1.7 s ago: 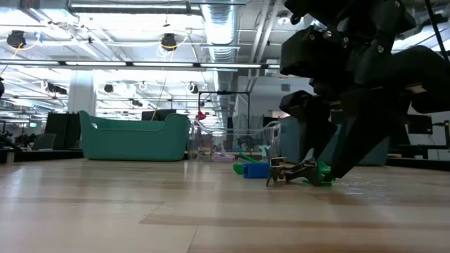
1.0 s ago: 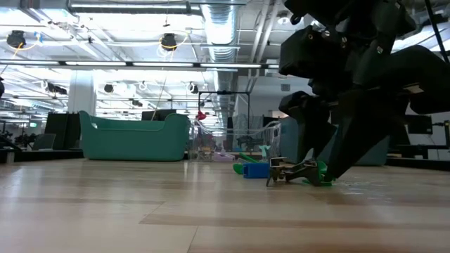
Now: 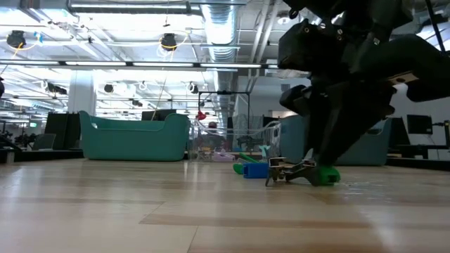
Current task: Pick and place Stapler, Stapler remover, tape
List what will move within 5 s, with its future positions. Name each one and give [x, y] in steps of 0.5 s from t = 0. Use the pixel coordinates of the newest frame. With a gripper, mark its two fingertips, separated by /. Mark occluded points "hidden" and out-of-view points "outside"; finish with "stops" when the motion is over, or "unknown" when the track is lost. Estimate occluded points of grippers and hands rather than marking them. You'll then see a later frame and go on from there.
robot's right gripper: [320, 164]/[307, 163] [309, 118]/[301, 120] [342, 111]/[314, 119] [339, 86]/[303, 94] [339, 98]/[300, 102] [340, 156]/[298, 153] [335, 174]/[296, 169] [324, 172]/[307, 170] [322, 172]/[311, 171] [332, 134]/[320, 134] [349, 120]/[337, 122]

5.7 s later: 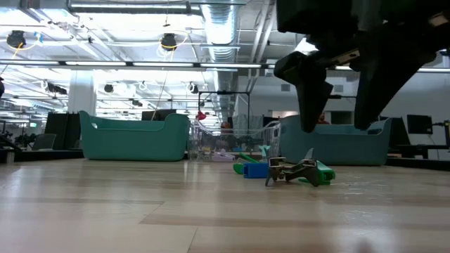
green mini stapler: [317, 173] [317, 173] [317, 173] [317, 173] [317, 173] [316, 173] [316, 173] [316, 173] [316, 173] [310, 160] [296, 129]
robot's right gripper: [355, 128]/[306, 131] [335, 130]/[290, 132] [342, 172]/[295, 166] [343, 184]/[295, 176] [337, 183]/[296, 176] [333, 182]/[299, 176] [327, 181]/[303, 177] [326, 181]/[303, 177] [325, 181]/[304, 177] [327, 176]/[305, 173] [310, 135]/[293, 136]

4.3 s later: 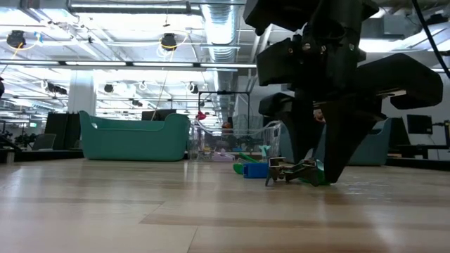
green mini stapler: [316, 173] [302, 142] [288, 110] [285, 91] [294, 91] hidden hidden hidden hidden hidden hidden
robot's right gripper: [327, 180]/[303, 176] [323, 156]/[302, 155] [294, 112]/[282, 115] [286, 92]/[282, 96] [292, 91]/[293, 93] [302, 103]/[305, 104] [304, 114]/[308, 114] [322, 130]/[326, 129] [320, 138]/[325, 136] stops

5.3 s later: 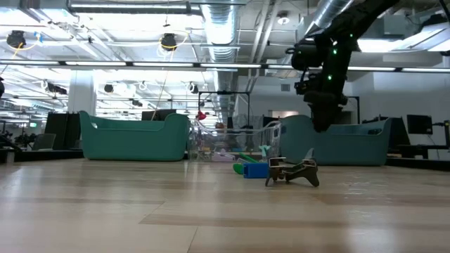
robot's left gripper: outside outside outside outside outside outside outside outside [162, 26]/[161, 25] [154, 12]/[153, 10] [158, 8]/[156, 7]
robot's right gripper: [315, 134]/[322, 131] [298, 99]/[302, 100] [284, 66]/[281, 73] [294, 34]/[278, 48] [277, 28]/[264, 45] [267, 46]/[256, 59] [264, 50]/[255, 62] [263, 51]/[255, 63] [263, 51]/[255, 63] [267, 53]/[258, 65] [265, 67]/[256, 76]

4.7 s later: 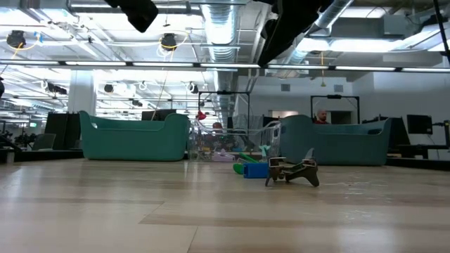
robot's left gripper: [155, 11]/[154, 9] [159, 7]/[158, 6] [160, 6]/[159, 4] [163, 2]/[162, 0] [165, 0]/outside outside outside outside outside outside outside
robot's right gripper: [269, 54]/[260, 65] [262, 88]/[253, 95] [255, 117]/[248, 120] [226, 105]/[225, 110] [225, 107]/[226, 112] [227, 110]/[227, 115] [229, 109]/[228, 114] [229, 109]/[228, 114] [231, 95]/[229, 102] [247, 100]/[244, 108] [240, 106]/[237, 114]

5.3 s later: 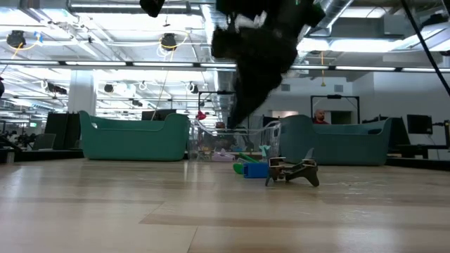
green rounded stapler: [246, 164] [246, 164] [246, 164] [246, 164] [246, 164] [244, 154] [239, 105] [254, 91] [271, 86] hidden hidden
robot's right gripper: [234, 125]/[232, 130] [244, 156]/[241, 156] [242, 156]/[241, 155] [249, 166]/[248, 164] [246, 164]/[246, 163] [243, 153]/[243, 153] [235, 102]/[235, 105] [251, 79]/[253, 81] [275, 91]/[277, 92] [302, 105]/[304, 106] [304, 107]/[307, 108]

